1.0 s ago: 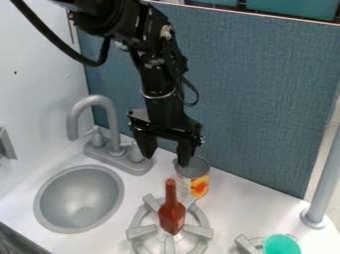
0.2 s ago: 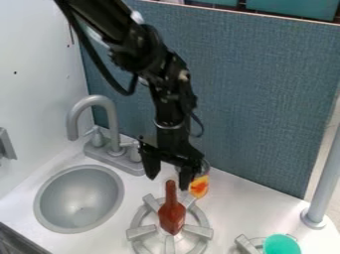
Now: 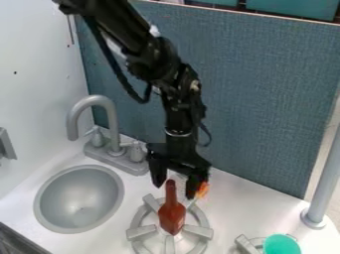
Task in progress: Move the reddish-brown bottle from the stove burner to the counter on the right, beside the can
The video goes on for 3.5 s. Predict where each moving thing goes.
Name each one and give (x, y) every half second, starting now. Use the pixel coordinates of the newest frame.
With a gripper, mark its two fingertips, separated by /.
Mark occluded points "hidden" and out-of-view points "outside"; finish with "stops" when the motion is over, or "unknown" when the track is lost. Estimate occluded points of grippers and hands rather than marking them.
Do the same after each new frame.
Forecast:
reddish-brown bottle: (172, 211) (169, 210) (168, 209) (199, 203) (220, 201) (226, 205) (231, 209) (234, 209)
black robot gripper: (158, 187)/(190, 199) (156, 193)/(175, 201) (158, 195)/(173, 200) (188, 190)/(204, 196) (207, 190)/(227, 195) (212, 195)/(239, 201) (217, 200)/(250, 206) (212, 192)/(250, 199)

